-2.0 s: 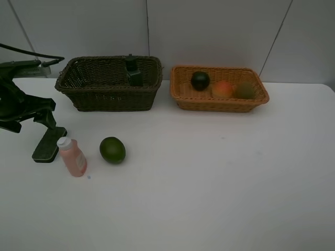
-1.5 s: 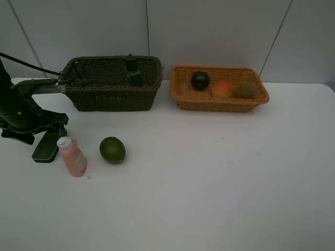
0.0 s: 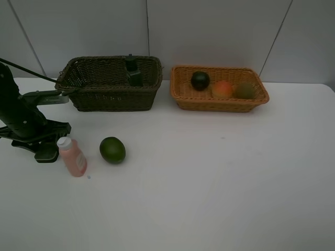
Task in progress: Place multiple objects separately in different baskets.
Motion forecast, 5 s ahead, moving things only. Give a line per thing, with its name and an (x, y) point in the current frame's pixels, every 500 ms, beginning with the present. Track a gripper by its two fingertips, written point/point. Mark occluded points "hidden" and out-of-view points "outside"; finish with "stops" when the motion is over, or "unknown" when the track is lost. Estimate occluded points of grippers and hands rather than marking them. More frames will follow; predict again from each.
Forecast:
flat black eraser: (51, 144) (49, 143) (48, 142) (45, 102) (53, 60) (64, 59) (74, 57) (83, 57) (91, 73) (98, 86) (98, 86)
robot gripper: (39, 152)/(60, 146) (37, 151)/(59, 145) (35, 149)/(57, 144) (31, 111)/(55, 108) (40, 68)/(62, 65) (51, 67)/(73, 64) (63, 66)/(83, 63) (72, 65)/(92, 63) (71, 65)/(95, 63) (70, 66)/(98, 65) (68, 69)/(99, 67)

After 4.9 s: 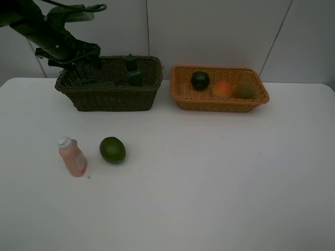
robot gripper: (69, 68)/(100, 67) (63, 70)/(94, 62) (54, 87)/(88, 80) (58, 101)/(97, 102) (54, 125)/(97, 122) (51, 148)/(93, 143) (50, 159)/(91, 153) (49, 156)/(90, 151) (52, 157)/(92, 152) (51, 156)/(91, 152) (56, 156)/(86, 152)

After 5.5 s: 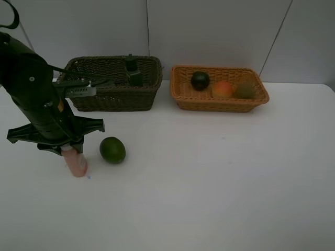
pink bottle with white cap: (74, 158) (74, 158) (71, 140) (73, 100) (70, 62) (83, 58) (95, 67) (94, 69) (94, 70) (97, 74) (104, 80)
robot gripper: (62, 155)/(81, 153) (62, 155)/(81, 153) (59, 136)/(80, 134) (61, 95)/(81, 92) (58, 58)/(77, 55) (70, 52)/(87, 49) (82, 63)/(97, 60) (82, 64)/(97, 61) (82, 65)/(97, 62) (78, 65)/(98, 61) (72, 63)/(99, 59)

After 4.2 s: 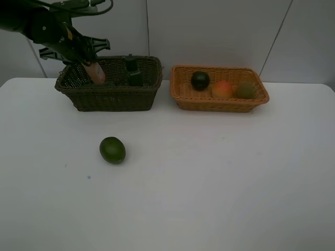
pink bottle with white cap: (94, 70) (100, 76) (106, 82) (106, 82) (106, 82) hidden hidden hidden hidden hidden hidden
robot gripper: (82, 66)/(97, 62) (76, 64)/(98, 60) (70, 63)/(99, 58) (70, 60)/(103, 56) (73, 73)/(110, 68) (82, 110)/(119, 100) (89, 134)/(125, 120) (96, 150)/(129, 133) (99, 162)/(130, 144) (96, 166)/(127, 149) (99, 164)/(126, 150)

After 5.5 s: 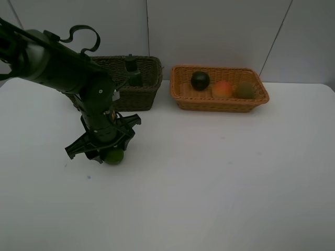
green oval fruit: (111, 152) (112, 151) (115, 145) (126, 114) (156, 78) (184, 69) (189, 77) (190, 79) (192, 84) (186, 90) (186, 90)
robot gripper: (102, 163)/(125, 150) (102, 163)/(126, 150) (105, 157)/(129, 143) (116, 126)/(140, 111) (145, 87)/(169, 76) (173, 74)/(196, 68) (181, 81)/(200, 79) (182, 83)/(202, 81) (181, 82)/(204, 83) (179, 80)/(205, 85) (175, 72)/(202, 76)

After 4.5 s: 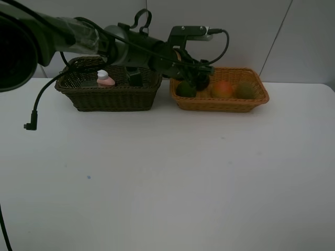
robot gripper: (178, 80)/(205, 85) (175, 71)/(202, 76) (170, 62)/(198, 67) (149, 54)/(181, 59) (120, 60)/(146, 62) (75, 104)/(97, 102) (29, 140)/(44, 133) (2, 153)/(11, 143) outside outside outside

